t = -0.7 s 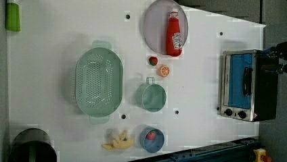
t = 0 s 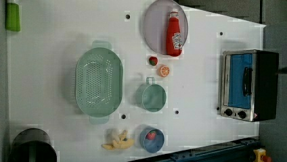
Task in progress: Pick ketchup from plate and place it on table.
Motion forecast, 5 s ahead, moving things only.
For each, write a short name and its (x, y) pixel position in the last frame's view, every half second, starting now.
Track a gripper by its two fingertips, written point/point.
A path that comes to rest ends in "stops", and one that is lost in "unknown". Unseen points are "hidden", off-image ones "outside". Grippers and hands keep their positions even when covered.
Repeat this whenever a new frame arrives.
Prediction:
red ketchup bottle: (174, 34) (174, 34) (174, 34) (174, 34) (172, 32) (172, 28) (194, 27) (226, 33) (255, 50) (220, 73) (198, 76)
black robot gripper: (286, 55)/(278, 71) (222, 59)/(236, 70) (187, 57)/(203, 64) (177, 44)/(190, 48) (166, 43)/(178, 45) (165, 41)/(175, 42) (186, 40)/(196, 41) (217, 46)/(225, 47) (243, 62)/(251, 64) (210, 83)/(219, 84) (190, 86)/(200, 87)

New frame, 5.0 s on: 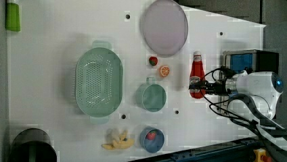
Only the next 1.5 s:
red ketchup bottle: (197, 77) (192, 79) (189, 80) (189, 80)
black robot gripper: (189, 86)/(199, 88) (203, 78)/(215, 85) (222, 71)/(235, 83) (251, 66)/(263, 82)

